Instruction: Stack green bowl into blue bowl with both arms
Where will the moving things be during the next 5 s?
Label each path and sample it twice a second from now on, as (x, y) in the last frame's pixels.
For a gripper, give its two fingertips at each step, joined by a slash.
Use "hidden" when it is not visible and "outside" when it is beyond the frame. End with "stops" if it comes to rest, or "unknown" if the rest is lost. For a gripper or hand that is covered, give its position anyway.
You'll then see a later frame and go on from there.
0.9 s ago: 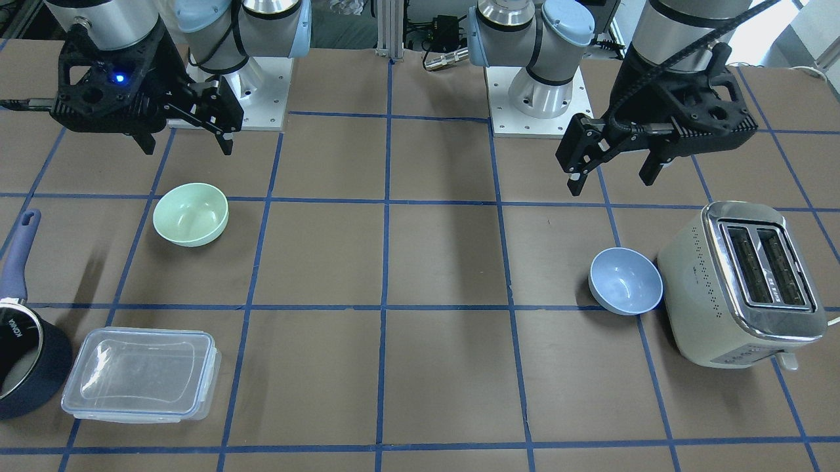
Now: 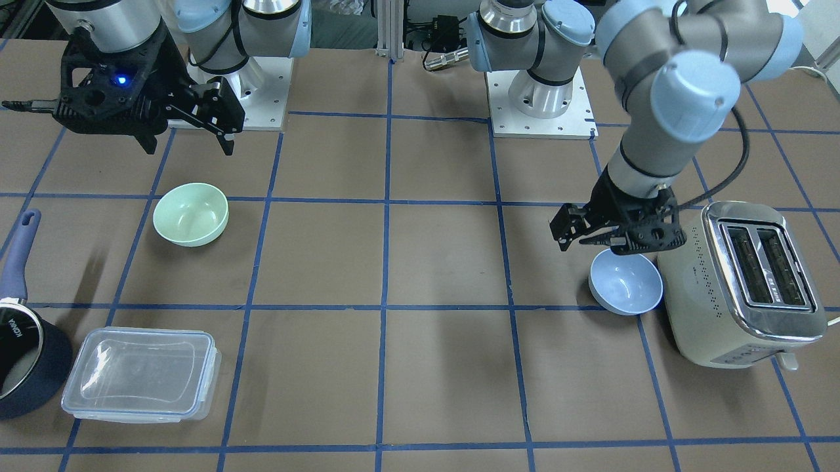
blue bowl: (625, 281) (625, 281) (622, 281) (612, 284) (524, 280) (445, 278) (406, 283) (394, 288) stops
green bowl: (190, 214) (190, 214) (190, 214) (190, 214) (190, 214) (190, 214) (190, 214) (190, 214) (188, 213) (196, 229) (265, 246)
robot's left gripper: (615, 237)/(563, 244) (614, 272)/(568, 274) (608, 291)/(571, 292) (583, 291)/(578, 291) (494, 292)/(491, 293) (397, 281)/(394, 282) (372, 294)/(369, 295) (372, 294)/(343, 297) (446, 289)/(390, 289) (551, 216)/(489, 206) (602, 177)/(536, 164)
robot's right gripper: (228, 150)/(157, 149) (226, 150)/(156, 149) (226, 150)/(155, 149) (199, 148)/(130, 145) (131, 157)/(69, 156) (132, 185)/(77, 188) (167, 212)/(120, 213) (181, 214)/(143, 215) (165, 216)/(158, 216) (164, 230)/(162, 230) (227, 256)/(225, 256)

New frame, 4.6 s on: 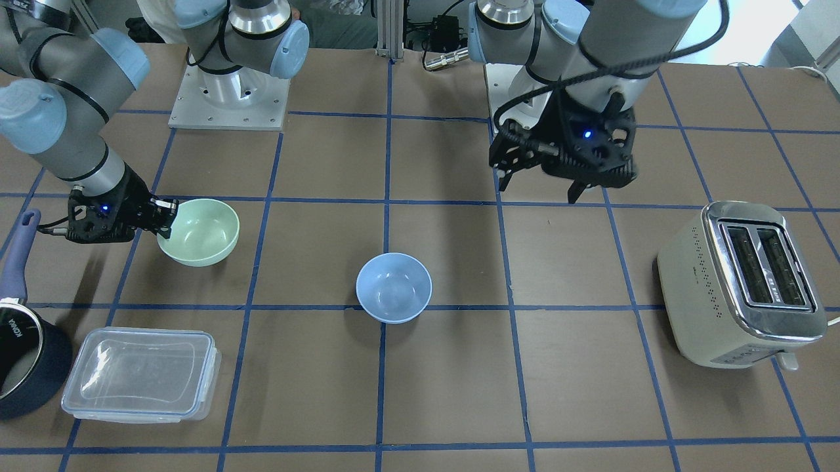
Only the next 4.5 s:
green bowl: (198, 232) (276, 249) (354, 265) (383, 275) (389, 280) stops
robot's left gripper: (564, 201)/(501, 191) (607, 181)/(541, 169) (643, 176)/(572, 172) (636, 176)/(567, 175) (632, 176)/(564, 174) (628, 176)/(560, 174) (626, 176)/(559, 174) (626, 175)/(559, 173) (630, 170)/(563, 168) (635, 167)/(567, 165)
robot's right gripper: (168, 233)/(166, 234) (240, 259)/(238, 259) (328, 265)/(325, 265) (353, 265)/(351, 265) (360, 270)/(348, 268) (364, 268)/(314, 261) (306, 209)/(241, 207) (241, 157)/(172, 163) stops

